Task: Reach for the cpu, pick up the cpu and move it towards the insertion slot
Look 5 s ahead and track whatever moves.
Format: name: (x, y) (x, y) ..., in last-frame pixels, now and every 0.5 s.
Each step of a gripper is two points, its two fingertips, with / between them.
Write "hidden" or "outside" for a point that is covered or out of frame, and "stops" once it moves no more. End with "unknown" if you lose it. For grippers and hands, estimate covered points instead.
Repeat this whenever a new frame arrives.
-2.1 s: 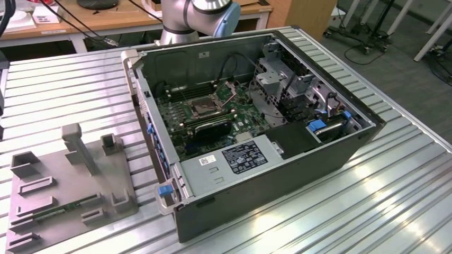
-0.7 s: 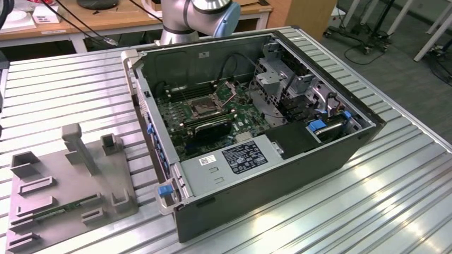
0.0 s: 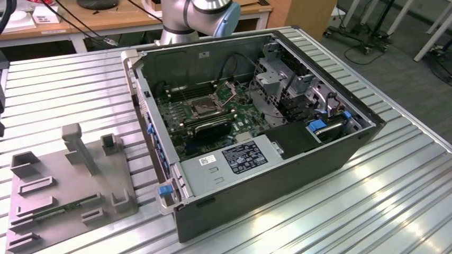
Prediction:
gripper: (87, 146)/(57, 151) (87, 146)/(57, 151) (87, 146)/(57, 151) (86, 146)/(56, 151) (85, 147)/(55, 151) (85, 147)/(55, 151) (84, 144)/(53, 148) (82, 141)/(51, 146) (81, 139)/(50, 143) stops

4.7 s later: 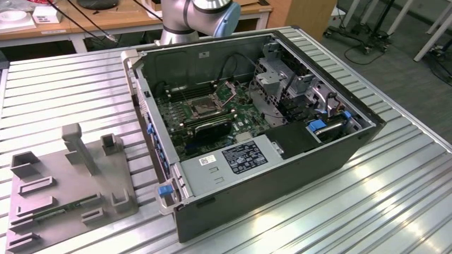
gripper: (80, 138)/(49, 142) (81, 138)/(50, 142) (84, 137)/(53, 142) (86, 137)/(55, 141) (88, 137)/(57, 141) (90, 137)/(59, 141) (92, 136)/(61, 141) (93, 136)/(62, 141) (95, 136)/(64, 140) stops

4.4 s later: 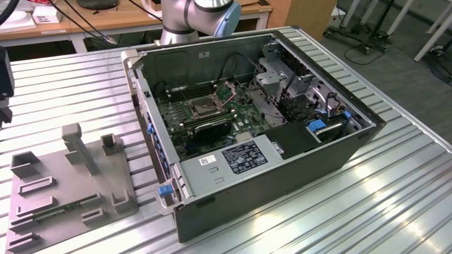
gripper: (96, 136)/(65, 140) (97, 136)/(67, 140) (99, 136)/(68, 140) (101, 135)/(71, 139) (103, 135)/(73, 139) (104, 135)/(74, 139) (105, 135)/(75, 139) (106, 135)/(76, 139) stops

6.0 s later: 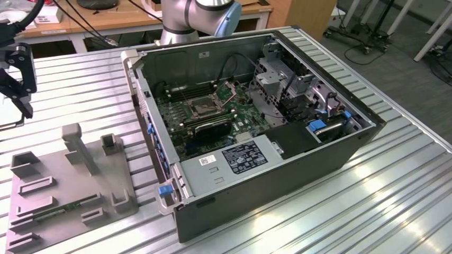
square silver CPU: (6, 117) (7, 117) (8, 116) (10, 116) (11, 116) (12, 115) (14, 115) (17, 114) (19, 113) (23, 113) (27, 112)
gripper: (112, 134)/(82, 138) (113, 134)/(84, 138) (115, 134)/(85, 138) (116, 133)/(87, 137) (118, 133)/(88, 137) (119, 133)/(90, 137) (121, 133)/(92, 137) (122, 133)/(93, 137) (124, 132)/(95, 136) (127, 132)/(98, 136) (130, 132)/(101, 136)

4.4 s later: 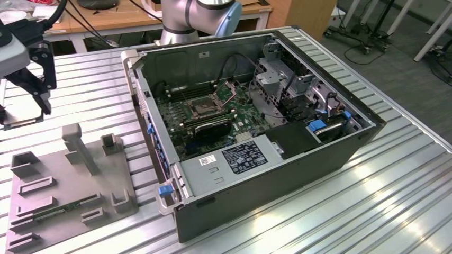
square silver CPU: (22, 113) (26, 112) (30, 111) (33, 111) (36, 110) (39, 110) (42, 109) (44, 109) (46, 108) (49, 107) (51, 106)
gripper: (126, 132)/(97, 136) (129, 132)/(101, 136) (132, 131)/(103, 135) (134, 131)/(106, 135) (136, 131)/(108, 135) (139, 131)/(111, 135) (141, 130)/(113, 134) (142, 130)/(114, 134) (144, 130)/(116, 134) (146, 130)/(118, 134) (148, 129)/(120, 133)

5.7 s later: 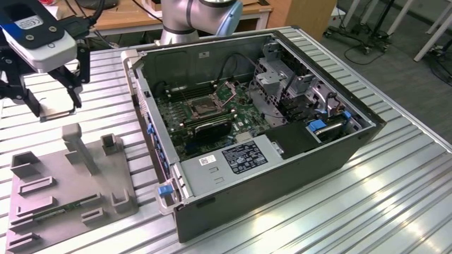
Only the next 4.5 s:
square silver CPU: (55, 106) (58, 105) (60, 105) (63, 105) (66, 104) (68, 103) (70, 102) (73, 102) (75, 102) (77, 101)
gripper: (151, 129)/(123, 133) (153, 129)/(125, 133) (154, 129)/(127, 133) (156, 128)/(129, 132) (158, 128)/(131, 132) (160, 128)/(133, 132) (162, 128)/(135, 132) (163, 128)/(137, 131) stops

